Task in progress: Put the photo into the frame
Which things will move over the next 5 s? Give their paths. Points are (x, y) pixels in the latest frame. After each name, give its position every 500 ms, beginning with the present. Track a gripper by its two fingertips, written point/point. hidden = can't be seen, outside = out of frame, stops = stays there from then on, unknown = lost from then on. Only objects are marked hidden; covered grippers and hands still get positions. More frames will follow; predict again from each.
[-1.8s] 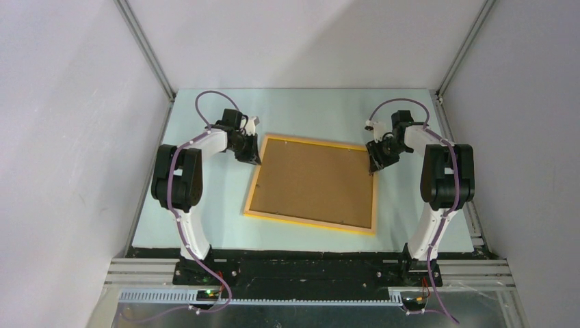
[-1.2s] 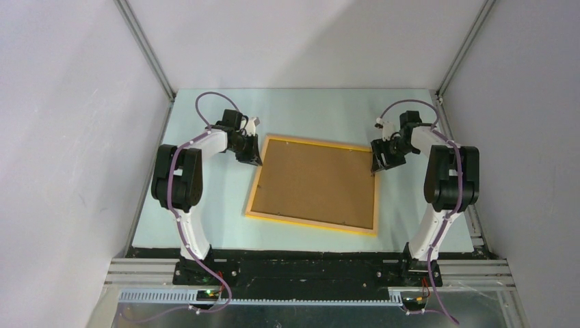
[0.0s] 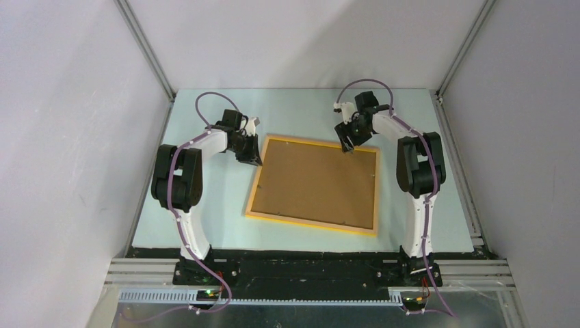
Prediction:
yellow picture frame with photo: (317, 182) (317, 182) (317, 182) (317, 182) (317, 182) (317, 182) (317, 182) (324, 187) (330, 190) stops
robot's left gripper: (260, 165)/(262, 165) (260, 165)/(262, 165) (261, 165)/(262, 165) (261, 165)/(262, 165) (261, 165)/(262, 165) (261, 165)/(262, 165) (261, 165)/(262, 165) (266, 169)/(267, 169) (271, 174)/(271, 174) stops
robot's right gripper: (345, 151)/(355, 144) (347, 151)/(355, 145) (351, 149)/(355, 146) (351, 149)/(356, 145) (354, 150)/(363, 146) (354, 150)/(364, 146) (362, 139)/(374, 135) (338, 132)/(350, 126) (313, 140)/(324, 134) (293, 145)/(304, 136) (297, 152)/(306, 143)

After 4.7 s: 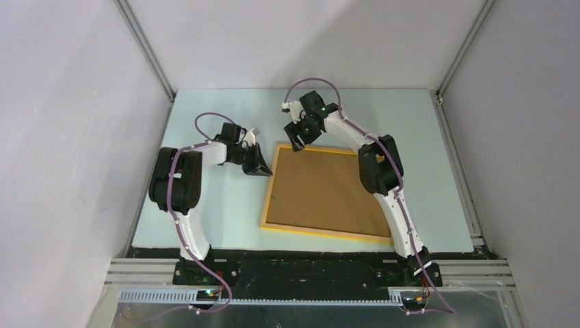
robot's left gripper: (271, 175)/(272, 175) (271, 175)/(272, 175) (271, 175)/(272, 175) (271, 175)/(272, 175) (271, 175)/(272, 175) (271, 174)/(271, 174) (258, 176)/(271, 175) (257, 187)/(271, 192) stops
robot's right gripper: (295, 151)/(305, 142) (297, 152)/(306, 144) (297, 152)/(306, 144) (298, 149)/(304, 145) (298, 149)/(303, 145) (297, 150)/(307, 143) (312, 144)/(323, 138) (340, 153)/(352, 146) (371, 179)/(384, 174) (390, 190)/(404, 188) (394, 194)/(400, 194)

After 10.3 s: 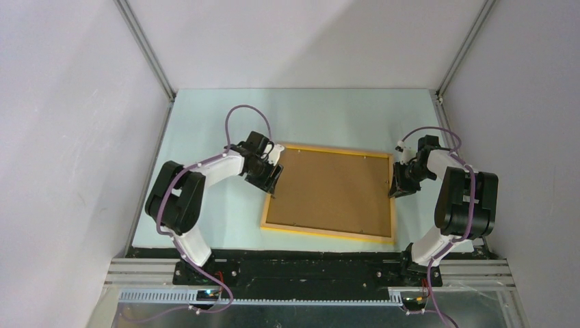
yellow picture frame with photo: (331, 190) (330, 192) (329, 194) (329, 194) (328, 193) (328, 193) (327, 192) (322, 195) (312, 178) stops
robot's left gripper: (261, 186)/(273, 193) (261, 190)/(272, 197) (261, 191)/(272, 199) (261, 191)/(271, 200) (255, 184)/(268, 191) (260, 178)/(272, 181) (269, 177)/(271, 177) (267, 173)/(267, 173) (254, 169)/(254, 169) stops
robot's right gripper: (390, 196)/(393, 196) (389, 196)/(393, 196) (389, 196)/(392, 196) (389, 196)/(392, 196) (388, 191)/(394, 192) (381, 179)/(389, 177) (371, 182)/(378, 179) (356, 196)/(362, 190) (332, 212)/(336, 203) (327, 216)/(330, 205) (327, 217)/(330, 206)

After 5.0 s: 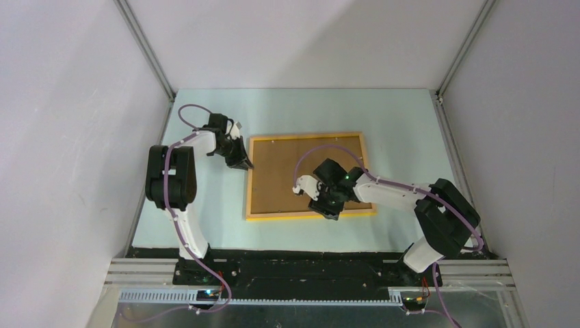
yellow picture frame with photo: (310, 175) (310, 175) (310, 175) (308, 171) (311, 159) (315, 156) (317, 157) (316, 155) (314, 155) (311, 161) (309, 167)
robot's left gripper: (251, 168)/(251, 168) (251, 168)/(251, 168) (247, 169)/(254, 166) (227, 158)/(248, 162) (242, 159)/(257, 183) (275, 150)/(282, 177) (290, 154)/(292, 171) (294, 158)/(295, 167) (286, 161)/(287, 168) (275, 162)/(275, 169) (272, 164)/(272, 171)
robot's right gripper: (327, 217)/(330, 206) (328, 216)/(329, 208) (328, 215)/(329, 211) (324, 210)/(325, 206) (318, 184)/(319, 181) (321, 173)/(322, 171) (327, 171)/(328, 169) (331, 168)/(332, 167) (344, 158)/(354, 143) (345, 175)/(356, 147) (332, 176)/(338, 147)

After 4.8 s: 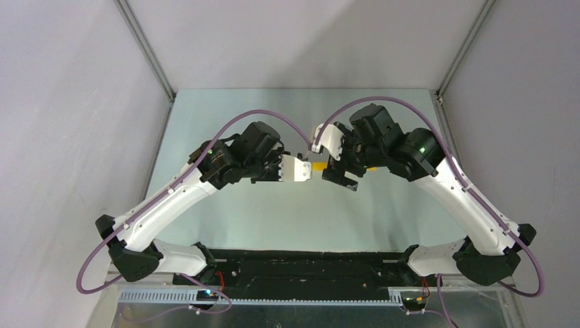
yellow picture frame with photo: (310, 165) (308, 170) (308, 170) (308, 169) (308, 169) (307, 169) (309, 163) (313, 148) (323, 136) (331, 138) (333, 146)
robot's left gripper: (272, 163)/(272, 169) (272, 165)/(272, 172) (274, 164)/(273, 170) (275, 161)/(274, 167) (274, 159)/(274, 166) (271, 136)/(272, 168) (244, 119)/(254, 151) (230, 123)/(247, 151) (233, 135)/(251, 158) (237, 136)/(255, 158) (242, 142)/(262, 156)
robot's right gripper: (334, 179)/(340, 150) (333, 176)/(339, 149) (334, 176)/(338, 156) (335, 172)/(336, 167) (334, 172)/(335, 166) (333, 171)/(335, 164) (332, 158)/(335, 152) (337, 139)/(340, 136) (356, 121)/(359, 121) (365, 140)/(368, 141) (369, 159)/(372, 161)

